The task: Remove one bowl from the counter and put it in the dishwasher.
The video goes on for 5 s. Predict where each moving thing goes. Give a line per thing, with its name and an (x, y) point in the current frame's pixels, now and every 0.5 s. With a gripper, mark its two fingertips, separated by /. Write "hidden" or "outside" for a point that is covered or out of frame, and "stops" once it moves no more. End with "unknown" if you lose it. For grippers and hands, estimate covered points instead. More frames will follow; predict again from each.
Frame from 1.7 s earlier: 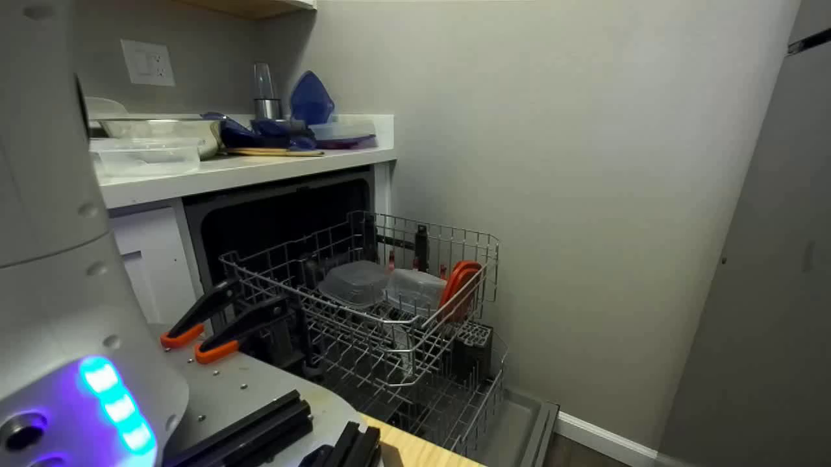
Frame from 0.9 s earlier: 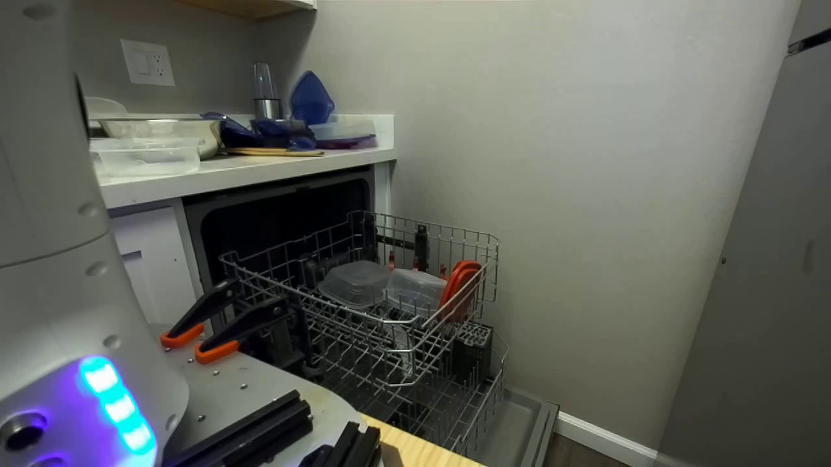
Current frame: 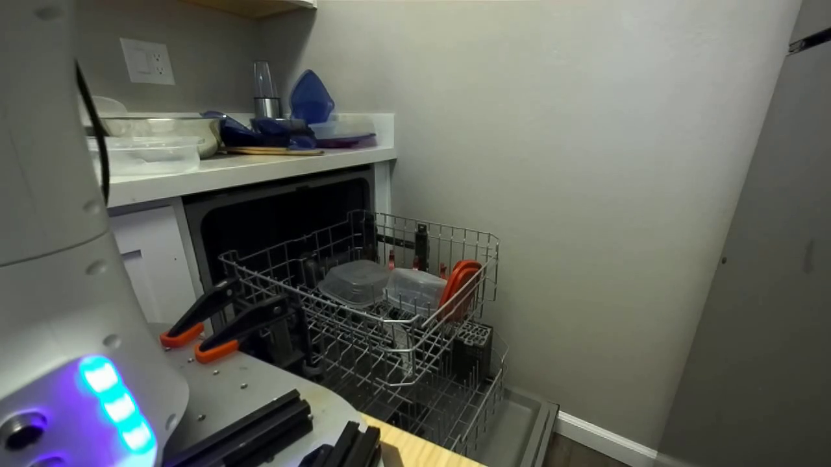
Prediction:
gripper: outside outside/(296, 0) outside/(308, 21) outside/(309, 19) outside/(309, 19) outside/(309, 19) (334, 10)/(296, 27) (279, 33)/(235, 36) (279, 59)/(235, 60) (276, 62)/(232, 62) (247, 116)/(203, 112)

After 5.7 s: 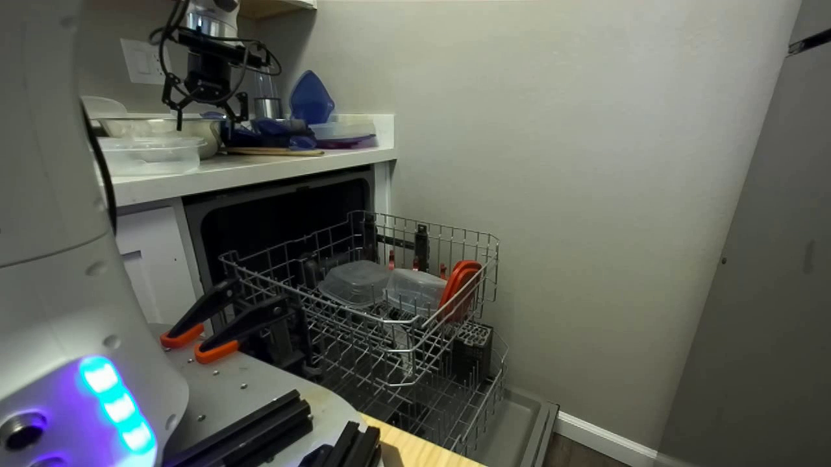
gripper: (230, 140)/(182, 132) (218, 154)/(181, 148) (213, 158)/(184, 152) (224, 156)/(180, 138) (247, 138)/(208, 109) (231, 146)/(195, 115) (227, 163)/(195, 130) (222, 164)/(198, 127) (220, 161)/(202, 121) (202, 156)/(186, 114) (190, 154)/(176, 111)

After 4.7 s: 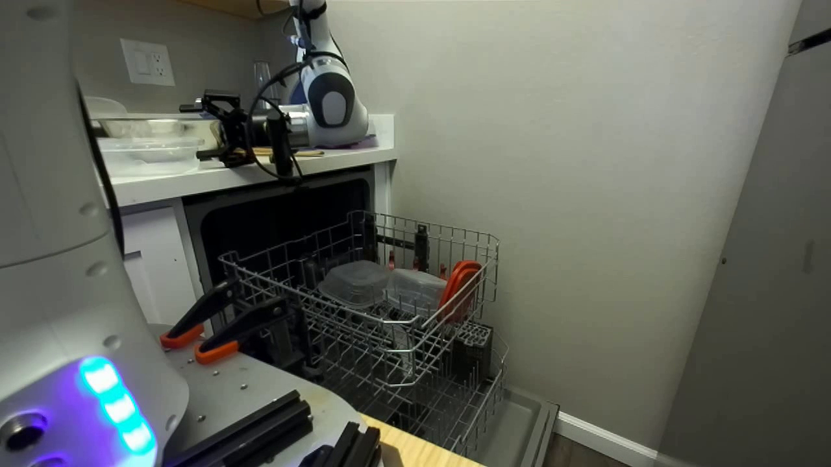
clear plastic bowl: (144, 156) (143, 156) (138, 150) (128, 143) (113, 138) (114, 136) (116, 135) (116, 132) (123, 126) (145, 108) (176, 77)
gripper: (195, 155)/(180, 112) (190, 153)/(177, 109) (183, 144)/(174, 99) (145, 127)/(137, 84) (128, 110)/(123, 89) (128, 101)/(128, 100) (129, 99)/(129, 98) (124, 92)/(124, 91) (128, 77)/(127, 76) (148, 57)/(148, 57) (166, 5)/(165, 4)

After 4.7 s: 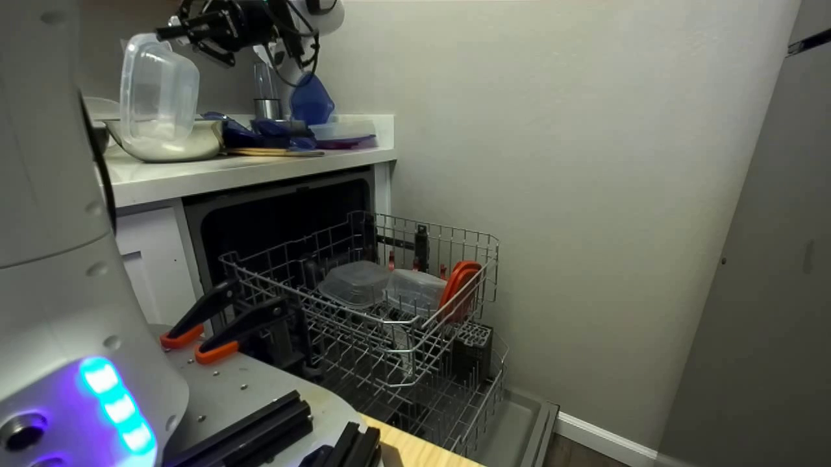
clear plastic bowl: (158, 93) (191, 63) (237, 109) (277, 159) (294, 197) (316, 214) (339, 231) (350, 247) (347, 262) (356, 277) (370, 287)
gripper: (158, 34)/(157, 34) (177, 1)/outside (227, 52)/(226, 52) (251, 121)/(251, 121) (263, 160)/(262, 160) (277, 181)/(277, 181) (313, 201)/(312, 201) (316, 223)/(315, 223) (311, 238)/(310, 239) (319, 259)/(318, 259) (335, 265)/(335, 265)

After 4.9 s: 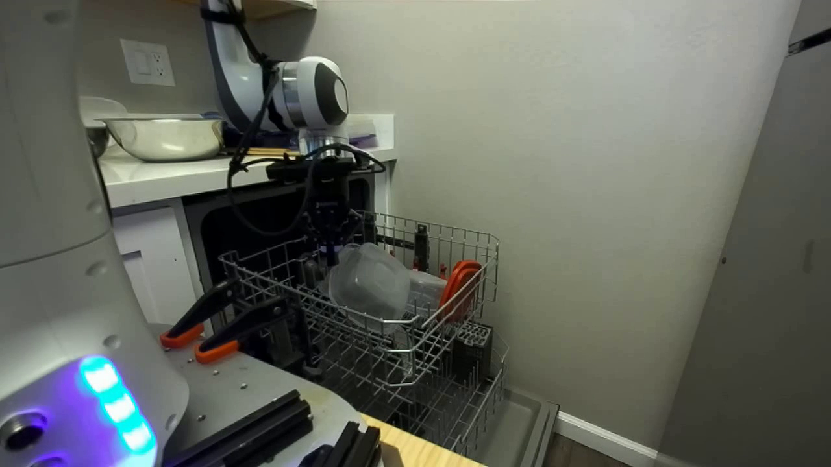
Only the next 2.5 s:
clear plastic bowl: (369, 287) (372, 286) (375, 286) (379, 285) (376, 298) (368, 328)
gripper: (333, 266)/(333, 266) (333, 255)/(332, 255) (336, 258)/(336, 258) (343, 265)/(343, 265) (350, 259)/(349, 259) (360, 259)/(340, 259)

